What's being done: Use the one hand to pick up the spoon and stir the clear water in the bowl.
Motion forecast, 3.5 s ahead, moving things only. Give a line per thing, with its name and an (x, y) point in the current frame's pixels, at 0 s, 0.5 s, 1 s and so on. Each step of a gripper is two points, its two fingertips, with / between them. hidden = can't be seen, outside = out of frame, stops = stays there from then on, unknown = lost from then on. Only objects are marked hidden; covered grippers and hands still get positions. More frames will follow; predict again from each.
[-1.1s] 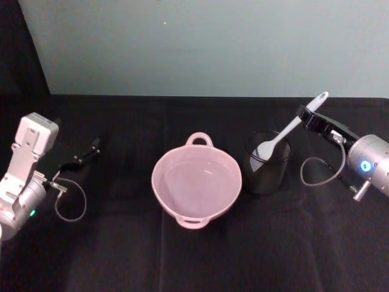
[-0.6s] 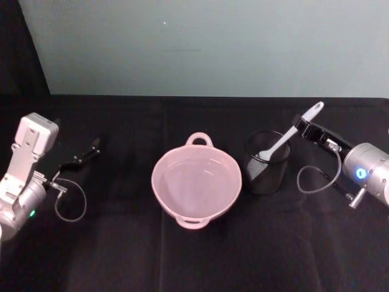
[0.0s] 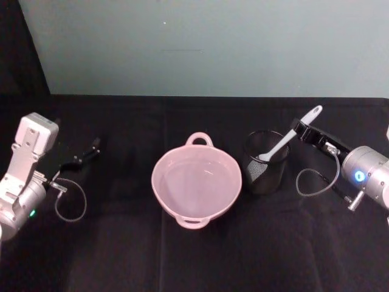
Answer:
robot's right gripper: (294, 124)/(298, 125) (290, 122)/(301, 125) (283, 119)/(306, 127) (282, 132)/(317, 130) (323, 145)/(363, 137) (342, 147)/(384, 141) (339, 146)/(380, 141) (339, 146)/(380, 141)

